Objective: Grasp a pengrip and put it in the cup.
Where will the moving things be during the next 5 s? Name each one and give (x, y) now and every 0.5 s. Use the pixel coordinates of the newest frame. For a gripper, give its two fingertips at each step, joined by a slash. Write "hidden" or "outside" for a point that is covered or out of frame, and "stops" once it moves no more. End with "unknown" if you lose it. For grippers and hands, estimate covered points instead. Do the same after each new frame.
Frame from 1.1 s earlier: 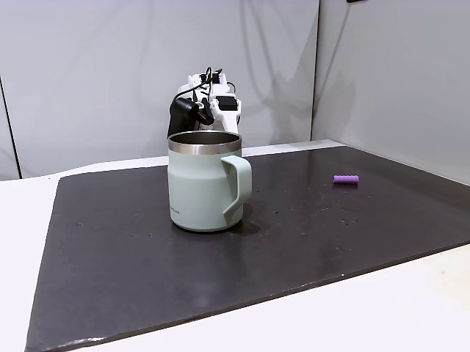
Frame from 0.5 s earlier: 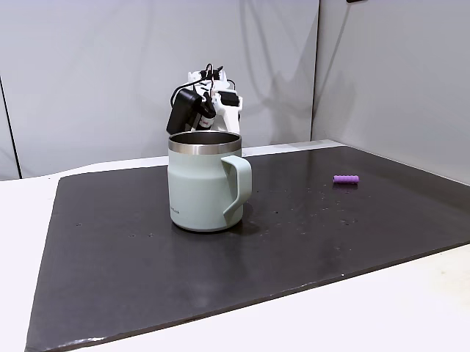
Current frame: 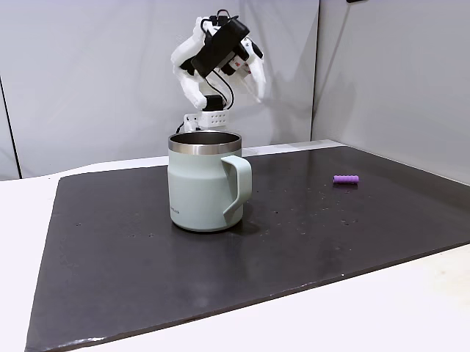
purple pen grip: (346, 179) (346, 179) (346, 179) (346, 179) (346, 179) (346, 179) (342, 174) (339, 169) (293, 86) (223, 71) (202, 78)
white robot gripper: (258, 102)/(262, 98) (302, 77)/(306, 73) (333, 93)/(342, 92) (339, 130)/(346, 127) (350, 161)/(356, 155) (345, 185)/(351, 179) (342, 180)/(347, 175) (339, 175)/(343, 170) (292, 91)/(300, 87) (220, 77)/(230, 75) (198, 84)/(209, 82)

